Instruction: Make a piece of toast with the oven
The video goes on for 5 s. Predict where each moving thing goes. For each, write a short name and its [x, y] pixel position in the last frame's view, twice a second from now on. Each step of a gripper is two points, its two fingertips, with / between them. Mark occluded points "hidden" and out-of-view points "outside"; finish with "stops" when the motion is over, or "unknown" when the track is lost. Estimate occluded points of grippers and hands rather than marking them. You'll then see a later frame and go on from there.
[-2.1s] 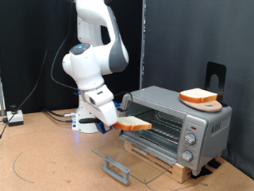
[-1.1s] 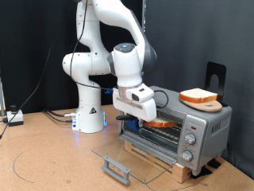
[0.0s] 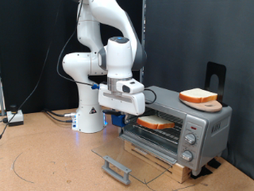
black spatula with blue grip block: [121, 118] [119, 117] [113, 119] [106, 121] [101, 121] [104, 109] [107, 98] [113, 88] [131, 85] [143, 83] [147, 85]
gripper: [124, 122]/[117, 120] [122, 121]/[114, 118] [129, 120]/[121, 117] [114, 124]/[107, 120] [102, 127]/[97, 124] [105, 118]/[100, 115] [108, 97]/[103, 97] [114, 91]/[108, 90] [135, 87]/[127, 86] [150, 84]/[142, 82] [151, 88]/[143, 86]

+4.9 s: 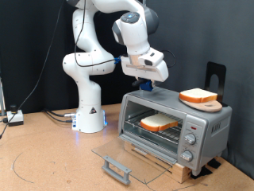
black spatula with blue grip block: [147, 84] [149, 89] stops
gripper: [152, 86]/[144, 84] [153, 90]/[146, 89] [160, 87]/[146, 85] [162, 75]/[146, 76] [152, 76]/[137, 79] [133, 83]/[119, 84] [116, 91]/[103, 90] [114, 94]/[106, 91] [112, 94]/[111, 86] [104, 96]/[108, 79] [99, 105]/[104, 86]

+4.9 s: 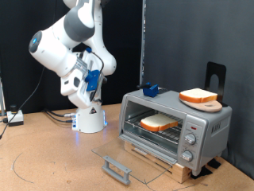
glass oven door with gray handle: [133, 159] [133, 159] [133, 159] [133, 159] [133, 159] [133, 159] [133, 159] [133, 158] [135, 154] [137, 147] [141, 140]
gripper: [100, 102]/[105, 84] [89, 117]/[97, 96] [75, 130]/[83, 109] [57, 146]/[68, 125] [62, 145]/[71, 124] [66, 160]/[74, 139] [81, 161]/[86, 140] [93, 154]/[98, 133] [95, 143]/[98, 123] [102, 133]/[102, 112] [109, 125]/[109, 105]

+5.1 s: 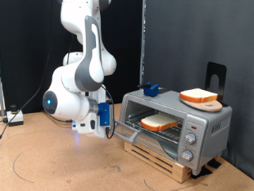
glass oven door with gray handle: [142, 138] [146, 132] [152, 126] stops
gripper: [110, 124]/[110, 103] [116, 111]/[115, 91] [124, 103]/[123, 84] [121, 101]/[121, 82] [106, 111]/[111, 92] [105, 114]/[110, 94] [120, 116]/[124, 94] [126, 118]/[130, 95] [134, 123]/[137, 99] [136, 123]/[138, 99] [144, 133]/[146, 108]

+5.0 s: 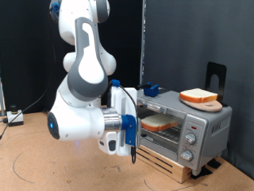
gripper: [144, 133]/[146, 108] [152, 158]/[157, 133] [153, 162]/[157, 137] [167, 173]/[170, 148] [181, 173]/[183, 149] [188, 171]/[189, 148] [187, 166]/[188, 154] [188, 159]/[188, 157] [188, 158]/[188, 155] stops

